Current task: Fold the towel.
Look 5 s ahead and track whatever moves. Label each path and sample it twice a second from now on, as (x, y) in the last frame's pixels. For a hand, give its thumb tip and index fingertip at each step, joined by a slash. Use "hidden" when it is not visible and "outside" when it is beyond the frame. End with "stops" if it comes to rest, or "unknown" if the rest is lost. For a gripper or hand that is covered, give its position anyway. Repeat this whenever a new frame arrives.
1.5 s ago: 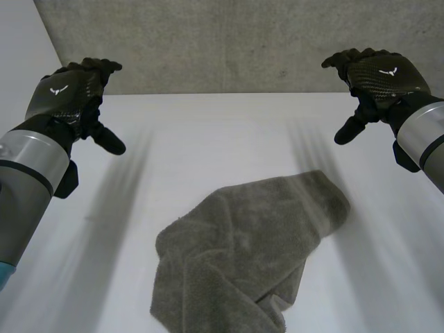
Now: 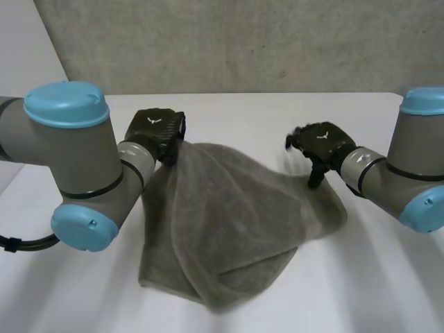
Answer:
gray towel: (230, 221) (226, 190) (223, 158) (233, 177) (237, 206) (242, 212) (247, 212) (252, 212) (253, 207) (254, 200) (251, 195)
left hand: (171, 162)/(182, 141) (167, 136)/(179, 111) (164, 111)/(176, 81) (182, 187)/(200, 151) (189, 224)/(217, 159) (193, 224)/(219, 167) (197, 218)/(219, 180) (200, 213)/(219, 192) (190, 196)/(207, 177) (175, 176)/(193, 155) (142, 168)/(158, 148)
right hand: (313, 185)/(287, 146) (296, 140)/(273, 105) (279, 95)/(259, 64) (292, 172)/(268, 147) (316, 197)/(286, 147) (335, 196)/(307, 149) (352, 193)/(329, 159) (370, 191)/(351, 168) (378, 180)/(360, 160) (385, 168)/(365, 147) (397, 163)/(373, 141)

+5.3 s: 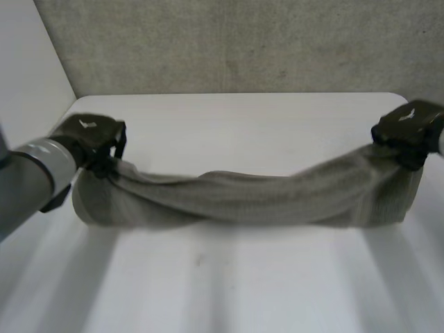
gray towel: (248, 194) (231, 40) (230, 153) (233, 162) (233, 168) (232, 172) (232, 173) (232, 174) (232, 175) (230, 176) (242, 190)
left hand: (105, 173)/(119, 156) outside (127, 168)/(137, 151) (122, 195)/(133, 177) (118, 198)/(130, 180) (116, 220)/(143, 172) (116, 224)/(147, 177) (116, 222)/(147, 187) (117, 221)/(147, 196) (119, 231)/(148, 210) (109, 198)/(132, 178)
right hand: (409, 166)/(379, 144) outside (346, 174)/(326, 151) (345, 204)/(329, 176) (353, 197)/(338, 178) (356, 195)/(341, 179) (360, 196)/(344, 180) (363, 196)/(348, 180) (367, 196)/(351, 180) (366, 198)/(350, 182) (387, 173)/(367, 157)

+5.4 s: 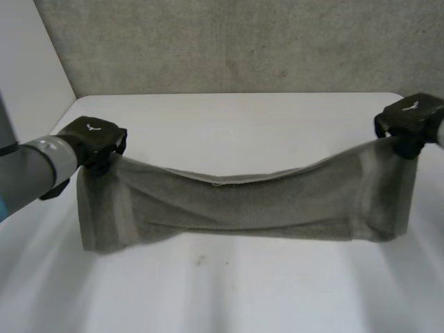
gray towel: (252, 202) (230, 117) (234, 131) (260, 188) (268, 201) (262, 196) (256, 192) (277, 194) (293, 198) (257, 200) (246, 202)
left hand: (101, 171)/(120, 152) (101, 105)/(114, 84) (107, 152)/(123, 129) (105, 221)/(132, 192) (105, 227)/(136, 186) (114, 209)/(141, 157) (123, 191)/(145, 127) (125, 192)/(144, 124) (125, 197)/(141, 127) stops
right hand: (404, 154)/(381, 136) (383, 106)/(365, 85) (387, 144)/(368, 125) (420, 193)/(399, 177) (431, 205)/(408, 180) (417, 211)/(391, 173) (402, 217)/(373, 165) outside outside (203, 210)/(189, 185) (303, 215)/(275, 166)

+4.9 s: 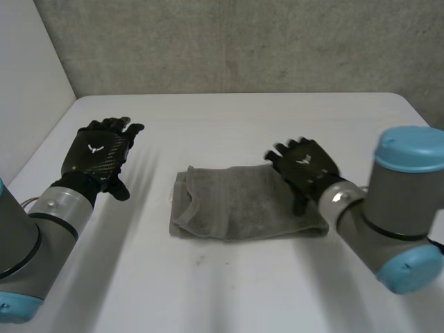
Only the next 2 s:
gray towel: (246, 202) (247, 202) (230, 204) (228, 204) (225, 204)
left hand: (126, 197)/(142, 127) (128, 200)/(146, 130) (128, 198)/(145, 128) (165, 202)/(180, 137) (201, 205)/(214, 147)
right hand: (298, 212)/(267, 156) (324, 230)/(306, 204) (264, 178)/(244, 151) (278, 188)/(261, 147) (292, 198)/(277, 142)

